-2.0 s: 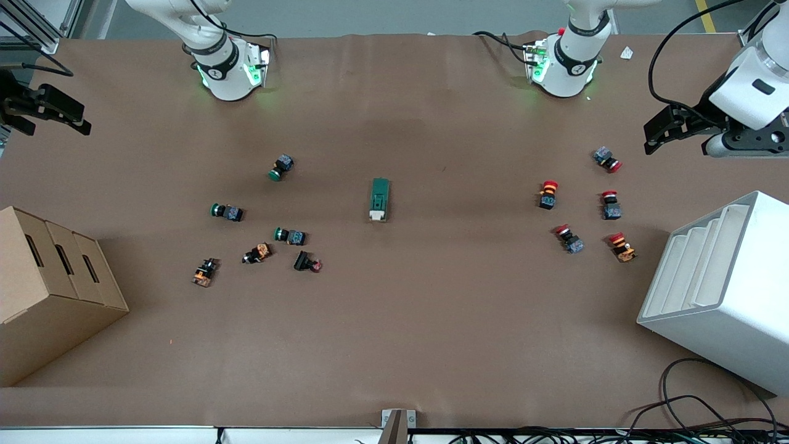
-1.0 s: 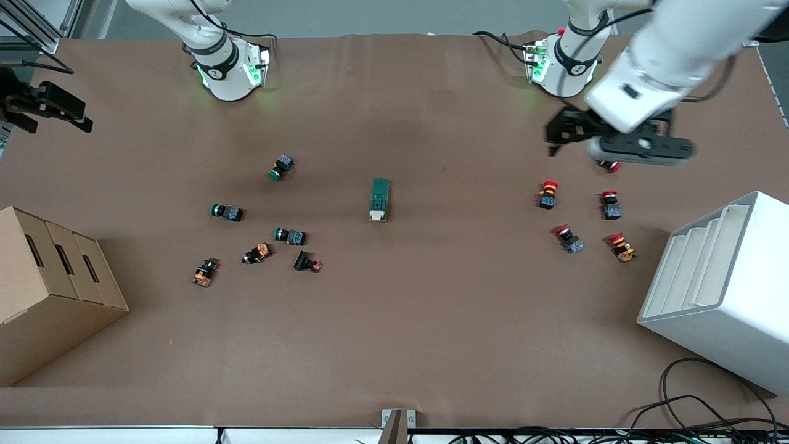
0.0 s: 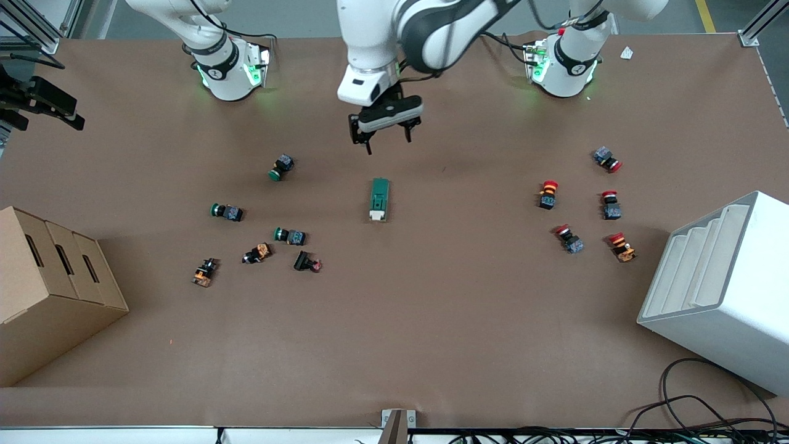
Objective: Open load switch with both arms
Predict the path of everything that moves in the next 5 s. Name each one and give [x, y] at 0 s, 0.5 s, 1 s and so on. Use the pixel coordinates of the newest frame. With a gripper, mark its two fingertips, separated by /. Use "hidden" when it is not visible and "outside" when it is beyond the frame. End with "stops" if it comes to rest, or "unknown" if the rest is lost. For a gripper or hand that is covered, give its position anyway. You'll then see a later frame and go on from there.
robot's left gripper: [371, 151]/[407, 140] [366, 181]/[397, 172] [372, 179]/[402, 178] [373, 179]/[403, 180] [368, 194]/[398, 195] stops
robot's right gripper: [28, 126]/[81, 126] [29, 130]/[81, 129] [57, 159]/[105, 159] [126, 169]/[169, 181] [233, 187]/[266, 210] [302, 205]/[321, 236] [360, 213]/[368, 245] [370, 197]/[376, 228] [370, 185]/[378, 216] [370, 168]/[380, 199] [371, 157]/[381, 188]

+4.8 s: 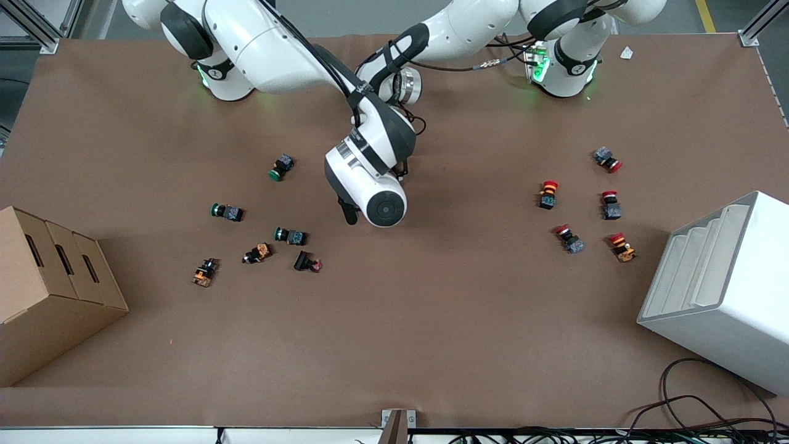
robot's left gripper: [366, 189]/[396, 190] [366, 189]/[396, 190] [367, 189]/[396, 189] [367, 189]/[397, 189] [367, 189]/[397, 189] [366, 187]/[396, 183] [350, 188]/[383, 180] [363, 188]/[401, 178] [400, 192]/[444, 183] [481, 194]/[531, 190] [572, 193]/[625, 199]
robot's right gripper: [371, 159]/[381, 190] [368, 158]/[378, 188] [364, 158]/[375, 187] [366, 154]/[377, 183] [365, 156]/[376, 185] [325, 188]/[346, 215] [261, 212]/[293, 233] [184, 227]/[223, 237] [101, 233]/[146, 232] [72, 221]/[121, 220] [77, 214]/[126, 213]

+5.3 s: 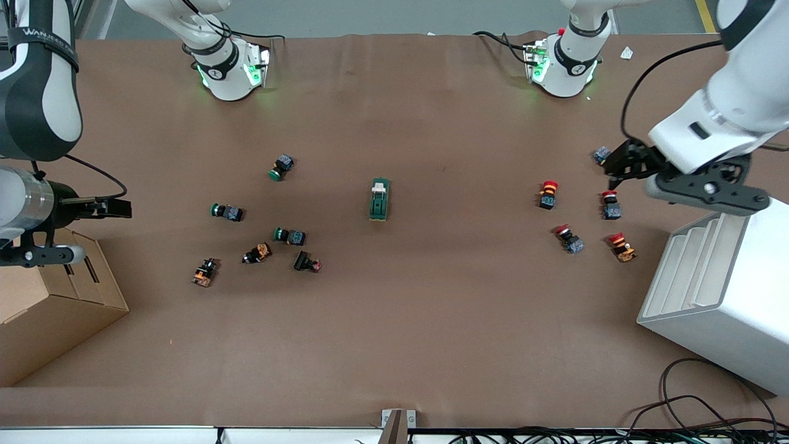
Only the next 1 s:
robot's left gripper: [613, 186]/[669, 198] [657, 156]/[714, 166] [648, 145]/[703, 150]
robot's right gripper: [80, 215]/[128, 213] [66, 206]/[115, 205] [52, 186]/[102, 185]

